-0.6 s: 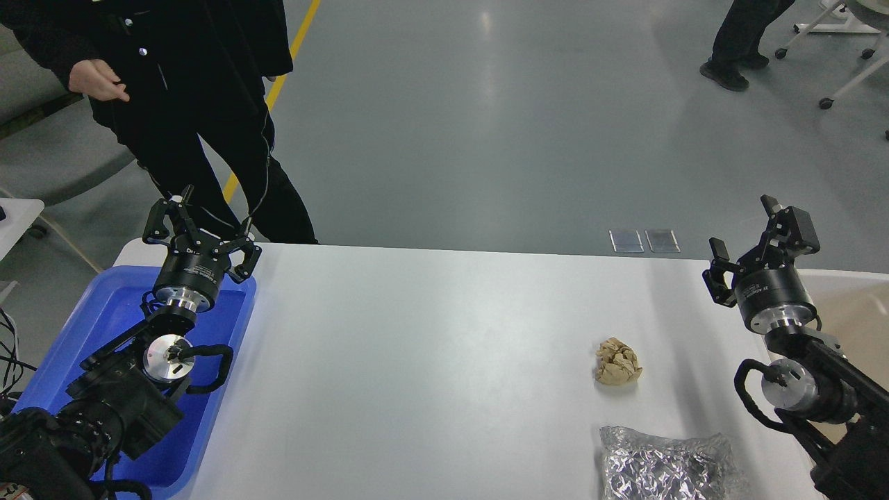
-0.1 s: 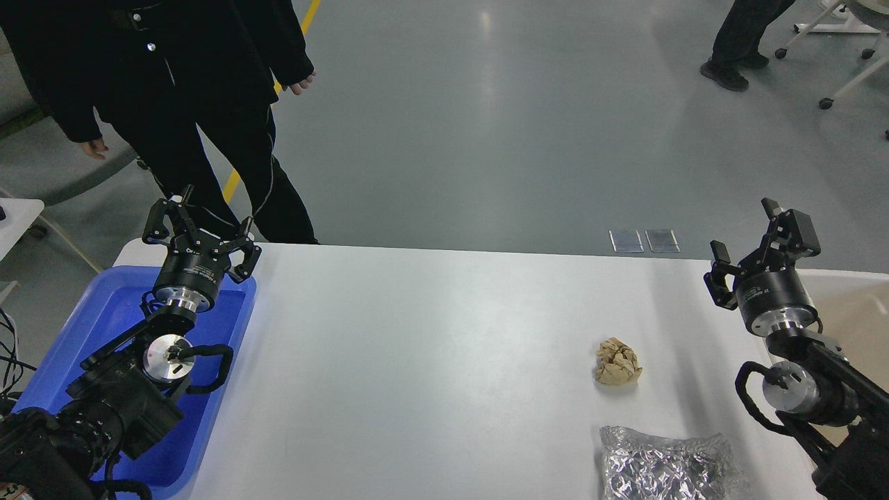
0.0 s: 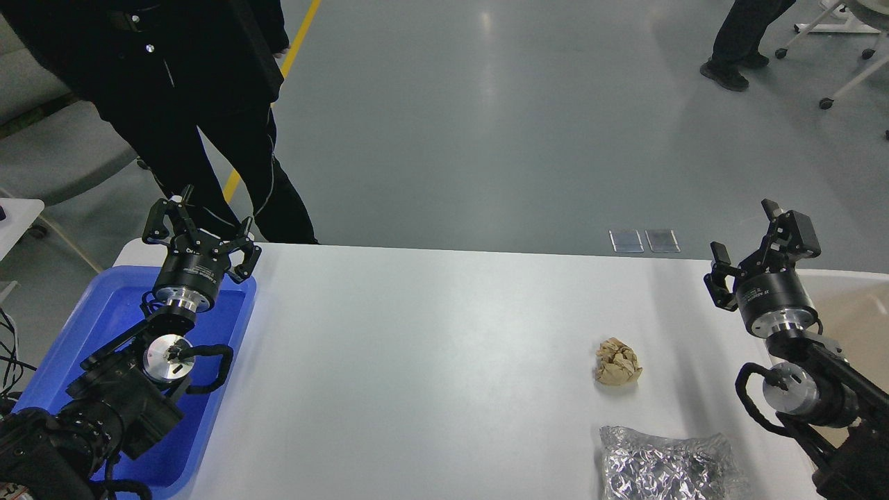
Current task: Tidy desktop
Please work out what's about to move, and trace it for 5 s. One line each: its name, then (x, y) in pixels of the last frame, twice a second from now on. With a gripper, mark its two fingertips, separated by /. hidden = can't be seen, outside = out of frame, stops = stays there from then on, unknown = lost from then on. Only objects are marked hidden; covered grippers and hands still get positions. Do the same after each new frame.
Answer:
crinkled silver foil bag: (675, 475) (675, 475) (675, 475) (675, 475) (675, 475) (675, 475) (675, 475) (675, 475) (677, 475) (685, 472) (713, 445)
robot's right gripper: (778, 201)/(729, 239) (783, 192)/(736, 234) (755, 192)/(729, 242) (712, 244)/(724, 286) (721, 360)/(765, 379) (715, 466)/(763, 457) (705, 486)/(752, 474) (709, 472)/(737, 465) (721, 471)/(721, 471) (721, 467)/(721, 467) (761, 416)/(761, 416)

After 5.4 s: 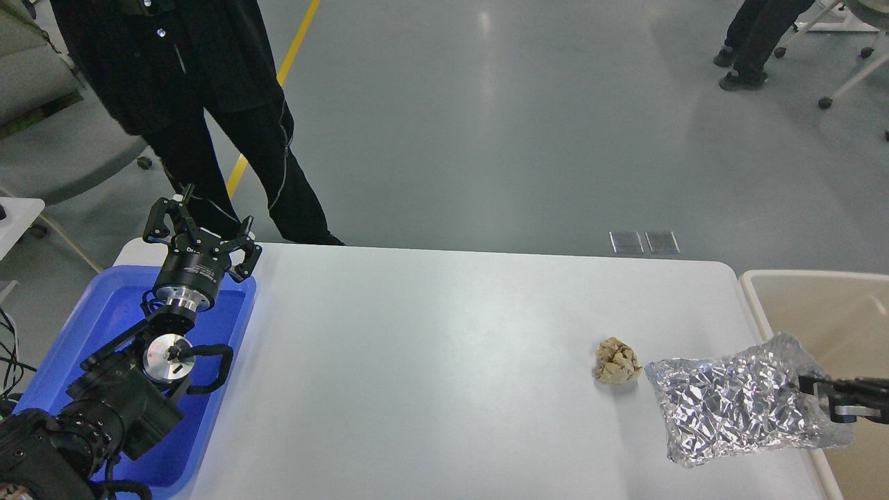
crinkled silver foil bag: (746, 401) (764, 297) (802, 259) (873, 208) (888, 254) (888, 318) (888, 350) (888, 366) (853, 378) hidden hidden
robot's right gripper: (793, 363)/(793, 363) (811, 271)/(811, 271) (849, 247)/(849, 247) outside outside outside outside outside outside outside outside/(888, 324)

